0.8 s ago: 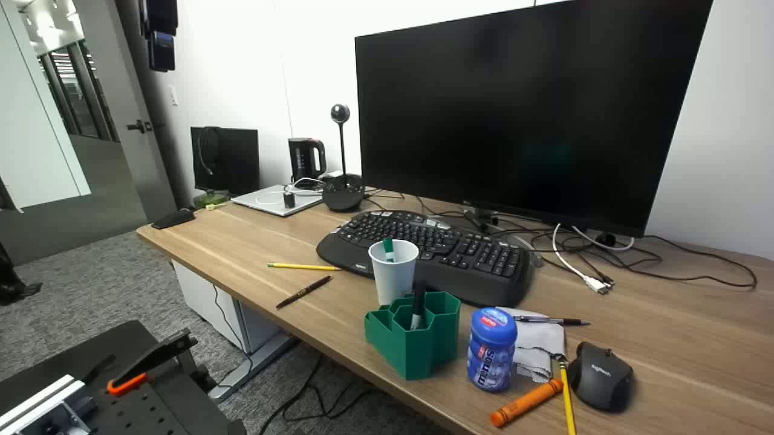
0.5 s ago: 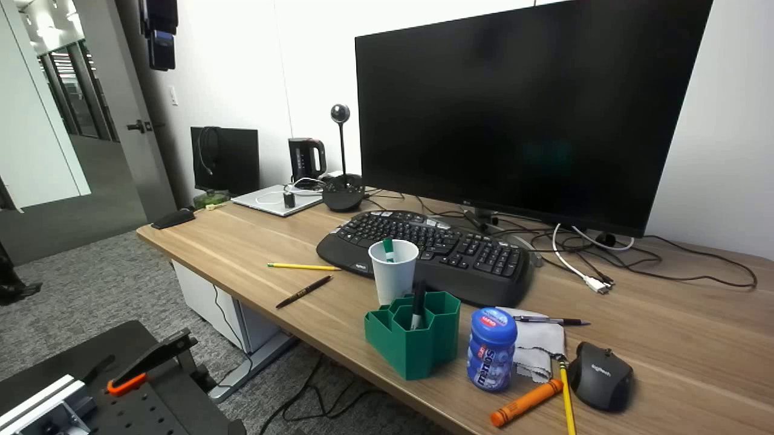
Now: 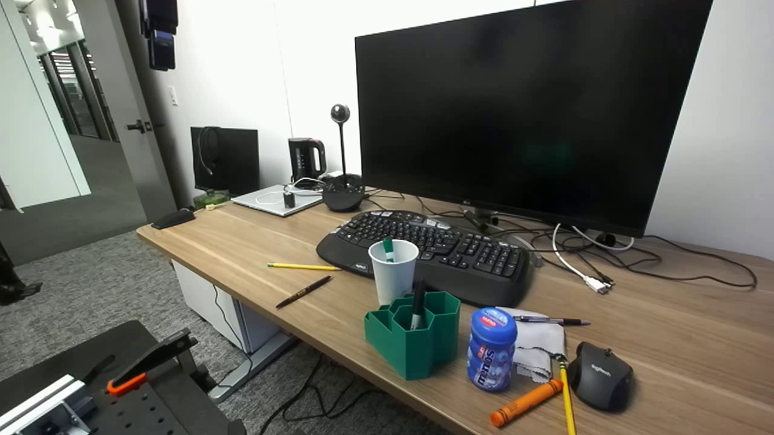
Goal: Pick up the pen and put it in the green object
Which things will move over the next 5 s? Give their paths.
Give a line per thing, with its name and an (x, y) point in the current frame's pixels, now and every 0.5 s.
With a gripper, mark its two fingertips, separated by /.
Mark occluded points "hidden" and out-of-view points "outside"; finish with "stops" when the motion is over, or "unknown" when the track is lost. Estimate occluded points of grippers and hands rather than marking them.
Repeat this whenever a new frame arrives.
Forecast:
gripper: (166, 68)/(161, 70) (166, 68)/(161, 70) (166, 68)/(161, 70) (166, 68)/(161, 70) (187, 96)/(179, 96) (249, 178)/(234, 167) (286, 227)/(270, 209) (315, 275)/(296, 258) (307, 297)/(286, 281) (307, 297)/(287, 283) (311, 298)/(300, 290)

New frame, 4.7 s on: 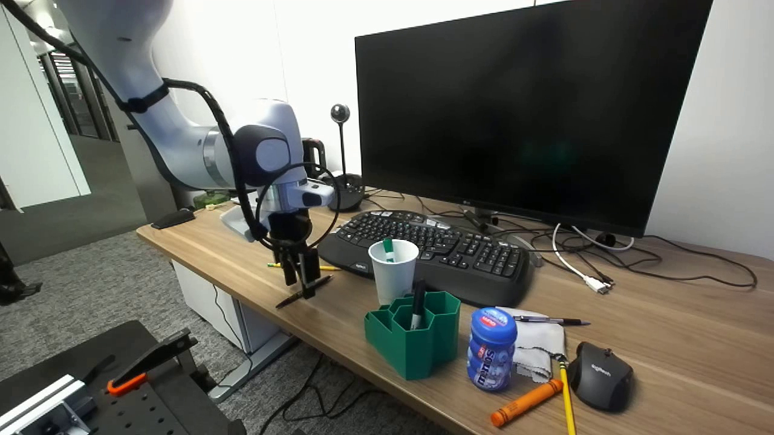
black pen: (304, 291) (305, 291) (306, 287) (317, 254) (360, 232) (405, 228) (414, 255) (417, 268) (411, 291) (405, 304) (404, 307)
gripper: (309, 296)/(291, 284) (313, 295)/(307, 291) (313, 293)/(309, 290) (319, 256)/(316, 253) (370, 237)/(367, 234) (413, 226)/(411, 223) (424, 262)/(424, 259) (429, 270)/(429, 267) (415, 266)/(415, 262) (405, 280)/(405, 266) (363, 268)/(363, 250)

